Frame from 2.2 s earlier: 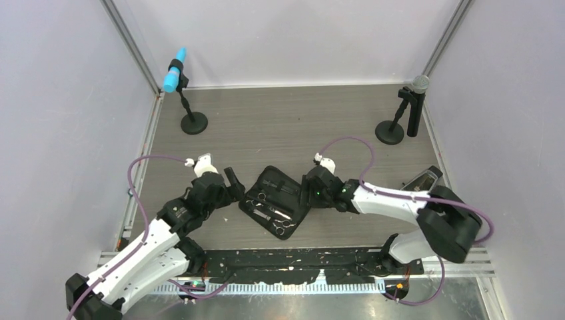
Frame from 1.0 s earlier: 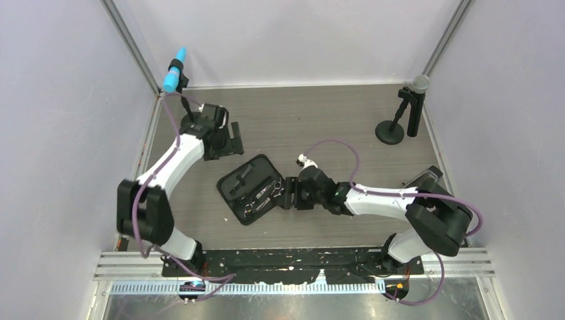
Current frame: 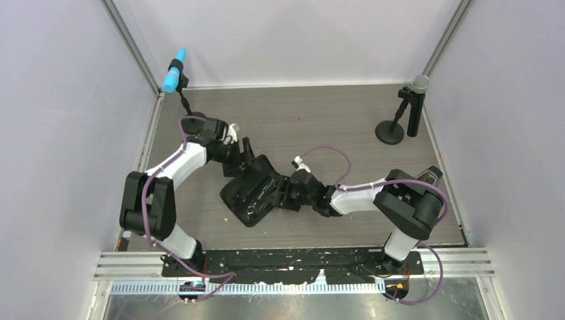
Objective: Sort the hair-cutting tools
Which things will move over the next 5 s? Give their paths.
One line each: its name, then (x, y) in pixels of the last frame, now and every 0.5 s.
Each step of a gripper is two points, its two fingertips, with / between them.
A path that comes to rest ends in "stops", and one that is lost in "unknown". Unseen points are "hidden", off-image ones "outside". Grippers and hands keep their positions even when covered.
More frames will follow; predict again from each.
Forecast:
black tool case with scissors: (254, 191) (271, 200) (279, 200) (273, 201) (267, 202) (266, 202) stops
robot's left gripper: (246, 175)/(261, 169) (260, 201)/(275, 194) (261, 201)/(276, 195) (251, 213)/(264, 209) (254, 215)/(261, 212) (256, 214)/(262, 212) (258, 214)/(262, 212) (258, 214)/(262, 212) stops
robot's right gripper: (267, 200)/(278, 203) (275, 185)/(286, 187) (287, 184)/(299, 184) (290, 203)/(299, 200) (279, 225)/(280, 224) (281, 227)/(283, 226) (277, 228)/(283, 224) (275, 225)/(281, 221) (277, 223)/(283, 221) (280, 225)/(284, 225) (276, 226)/(279, 227)

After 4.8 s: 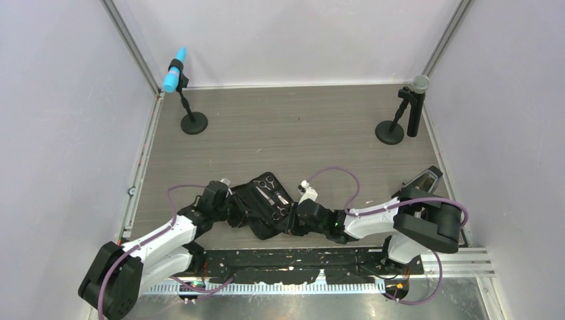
robot's left gripper: (258, 218)/(260, 216) (258, 218)/(260, 216) (257, 219)/(259, 216) (239, 222)/(250, 215) (242, 227)/(246, 225) stops

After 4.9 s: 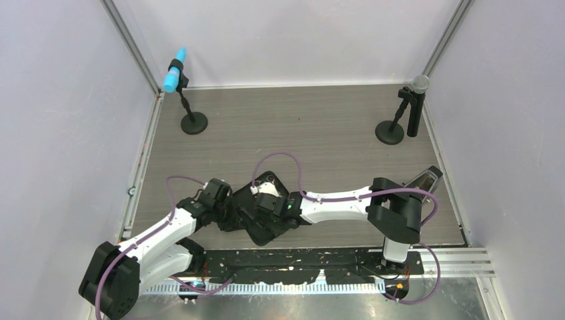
robot's right gripper: (275, 230)/(282, 225) (277, 228)/(282, 225) (279, 227)/(281, 225) (278, 231)/(280, 230) (280, 249)/(280, 249) (287, 249)/(291, 246) (268, 235)/(272, 231) stops

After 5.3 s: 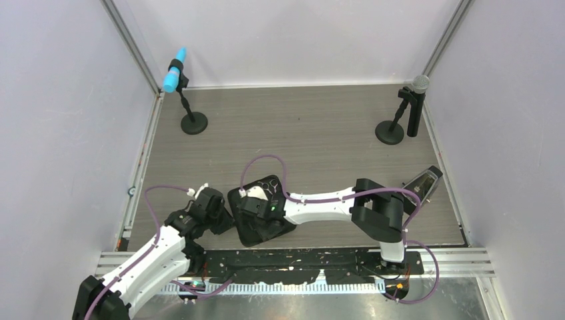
black tool case with scissors: (262, 210) (262, 210) (262, 210) (262, 210) (265, 207) (271, 198) (273, 190) (274, 188) (273, 189) stops
robot's left gripper: (235, 224)/(236, 223) (236, 223)/(236, 222) (236, 224)/(237, 223) (236, 224)/(237, 223) (236, 223)/(237, 223) (243, 177)/(249, 175) (240, 177)/(253, 172) (258, 215)/(262, 213) (253, 211)/(257, 208) (249, 209)/(256, 205) (247, 208)/(255, 203)
robot's right gripper: (265, 235)/(272, 230) (265, 234)/(273, 230) (272, 232)/(273, 231) (272, 234)/(273, 234) (289, 247)/(289, 246) (295, 202)/(307, 196) (291, 180)/(304, 173) (282, 163)/(293, 155) (283, 166)/(289, 162) (297, 177)/(301, 176) (298, 167)/(309, 163)

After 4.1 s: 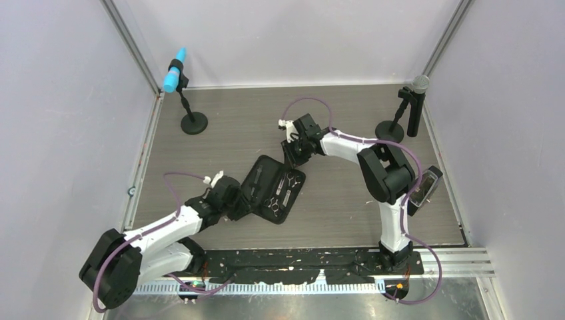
robot's right gripper: (286, 169)/(289, 167) (298, 180)/(304, 178) (293, 171)/(304, 166) (259, 211)/(268, 206) (259, 221)/(267, 217) (262, 222)/(265, 221) (263, 223)/(263, 223) (262, 223)/(263, 223) (260, 223)/(260, 223) (262, 222)/(263, 222) (265, 222)/(265, 222)

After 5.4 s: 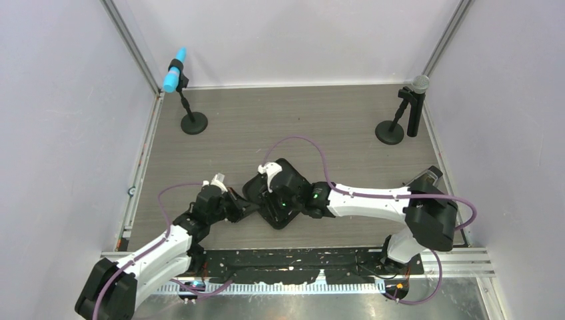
black tool case with scissors: (280, 194) (278, 191) (275, 188) stops
robot's right gripper: (264, 213)/(270, 208) (261, 212)/(266, 203) (265, 214)/(266, 208) (267, 206)/(269, 202) (266, 200)/(269, 192) (262, 200)/(263, 192) (264, 205)/(265, 198) (264, 202)/(264, 197) (264, 197)/(264, 196) (266, 199)/(266, 195) (266, 207)/(266, 200)

